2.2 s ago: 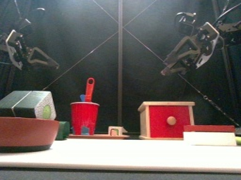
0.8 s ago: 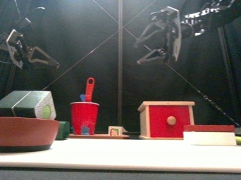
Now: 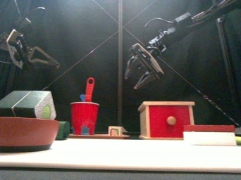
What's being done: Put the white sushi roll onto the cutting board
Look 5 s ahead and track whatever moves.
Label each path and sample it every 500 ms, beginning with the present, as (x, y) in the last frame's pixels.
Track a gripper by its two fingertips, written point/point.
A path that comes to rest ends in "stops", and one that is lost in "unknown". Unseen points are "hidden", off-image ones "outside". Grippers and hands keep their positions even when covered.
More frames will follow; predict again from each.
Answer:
white sushi roll: (116, 131) (116, 131) (116, 131) (116, 131) (116, 131) (116, 131) (116, 131) (116, 125) (118, 116) (119, 106) (124, 101)
left gripper: (59, 65)/(58, 68) (59, 65)/(58, 68) (60, 64)/(58, 66) (60, 62)/(58, 65) (60, 62)/(58, 64) (60, 62)/(58, 64) stops
right gripper: (126, 79)/(135, 89) (107, 97)/(120, 103) (108, 109)/(121, 113) (108, 120)/(122, 122) (109, 124)/(122, 127) (109, 128)/(123, 130) (110, 130)/(124, 131) (111, 124)/(125, 125) (112, 115)/(125, 116) (113, 106)/(125, 106) (115, 100)/(132, 101)

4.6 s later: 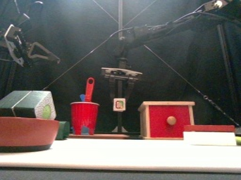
white sushi roll: (119, 105) (125, 100) (131, 96) (140, 105) (149, 123) (148, 132) (147, 133) (141, 133) (137, 133) stops
left gripper: (60, 60)/(58, 63) (60, 60)/(58, 62) (60, 60)/(58, 62) (60, 60)/(58, 62) (60, 60)/(58, 63) (60, 60)/(58, 63) (60, 60)/(58, 63) (60, 60)/(58, 63) (60, 60)/(58, 63) (60, 60)/(58, 63) (62, 56)/(60, 58)
right gripper: (113, 104)/(125, 105) (116, 99)/(133, 101) (118, 94)/(141, 97) (125, 102)/(150, 105) (133, 117)/(158, 120) (129, 119)/(161, 122) (130, 130)/(161, 132) (125, 138)/(154, 140) (119, 136)/(153, 141) (133, 100)/(162, 108) (154, 60)/(166, 76)

